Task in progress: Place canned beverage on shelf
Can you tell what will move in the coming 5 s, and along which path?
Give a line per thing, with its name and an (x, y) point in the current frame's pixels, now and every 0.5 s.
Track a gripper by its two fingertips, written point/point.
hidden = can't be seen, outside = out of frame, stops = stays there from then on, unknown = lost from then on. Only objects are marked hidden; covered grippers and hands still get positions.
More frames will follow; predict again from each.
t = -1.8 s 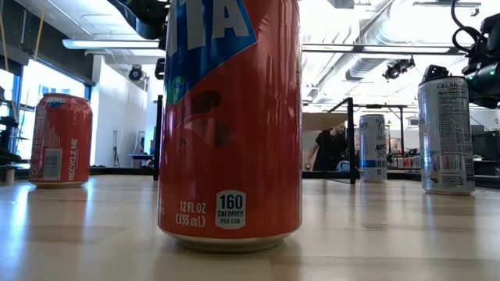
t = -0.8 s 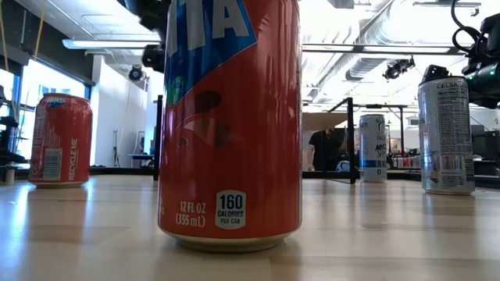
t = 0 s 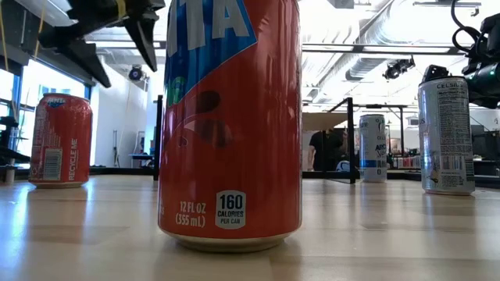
red Fanta strawberry can: (61, 140) (61, 140) (61, 140) (61, 140) (61, 140) (64, 140) (75, 141) (101, 140) (112, 133) (124, 126) (123, 126)
robot's left gripper: (113, 87)/(154, 72) (80, 90)/(130, 80) (49, 89)/(111, 88) (43, 96)/(106, 101) (38, 105)/(103, 113) (48, 107)/(94, 112) (65, 110)/(95, 113) (100, 109)/(124, 108) (119, 106)/(133, 106) (127, 94)/(138, 90) (135, 91)/(136, 86)

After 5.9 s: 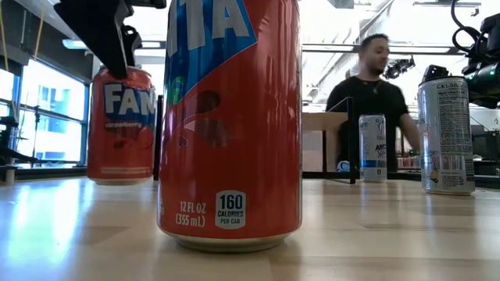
red Fanta strawberry can: (121, 126) (116, 131) stops
robot's left gripper: (140, 89)/(133, 80) (136, 95)/(122, 86) (139, 91)/(108, 83) (140, 95)/(113, 84) (148, 99)/(110, 84) (145, 90)/(118, 67) (130, 83)/(152, 50) (117, 97)/(156, 72) (109, 118)/(155, 97) (107, 123)/(151, 105) (117, 118)/(144, 103)

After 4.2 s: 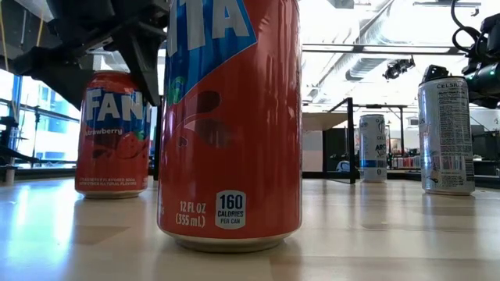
red Fanta strawberry can: (114, 134) (113, 134) (119, 130) (119, 119) (118, 119) (117, 126) (115, 132) stops
robot's left gripper: (106, 125)/(154, 106) (111, 121)/(147, 105) (126, 115)/(144, 99) (133, 102)/(145, 84) (131, 107)/(140, 85) (134, 114)/(142, 94) (124, 124)/(136, 102) (114, 117)/(131, 94) (95, 87)/(131, 54) (102, 99)/(141, 68) (109, 105)/(147, 80)

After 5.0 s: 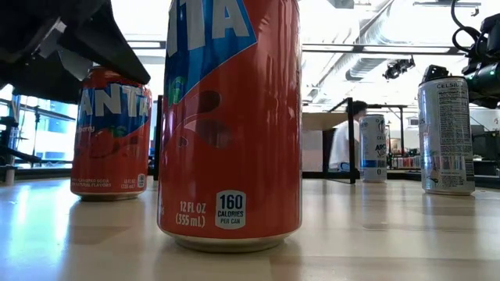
red Fanta strawberry can: (112, 133) (109, 133) (107, 133) (111, 133) (105, 133) (91, 134) (89, 135) (97, 126) (118, 85) (150, 54) hidden
robot's left gripper: (109, 105)/(147, 80) (111, 112)/(147, 94) (126, 96)/(149, 86) (130, 93)/(148, 85) (112, 109)/(140, 94) (92, 131)/(125, 113) (105, 136)/(126, 126) (113, 130)/(128, 123) (129, 94)/(147, 81) (158, 55)/(174, 45) (211, 46)/(224, 38)

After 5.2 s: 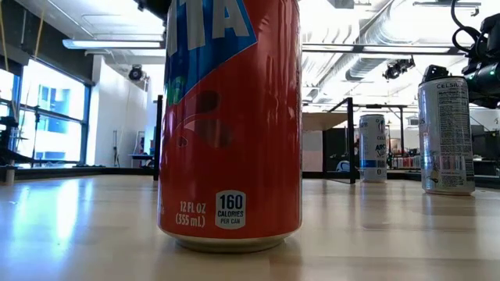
robot's left gripper: (223, 48)/(235, 39) (229, 63)/(239, 53) (231, 80)/(240, 71) (232, 86)/(241, 78) (231, 91)/(240, 82) (229, 93)/(244, 79) (224, 87)/(245, 76) (218, 80)/(244, 71) (213, 76)/(241, 64) (209, 66)/(239, 55) (214, 65)/(244, 54)

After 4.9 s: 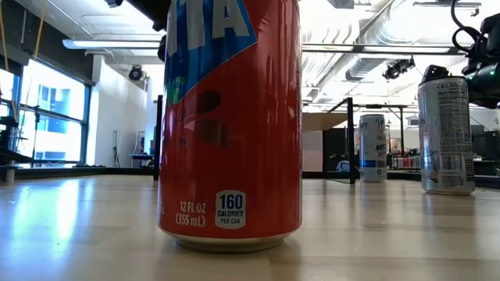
robot's left gripper: (214, 66)/(244, 54) (223, 66)/(252, 46) (209, 80)/(242, 71) (208, 81)/(242, 76) (206, 83)/(239, 80) (205, 86)/(238, 84) (207, 90)/(237, 86) (212, 89)/(232, 88) (215, 89)/(234, 87) (215, 86)/(236, 83) (208, 87)/(241, 82)

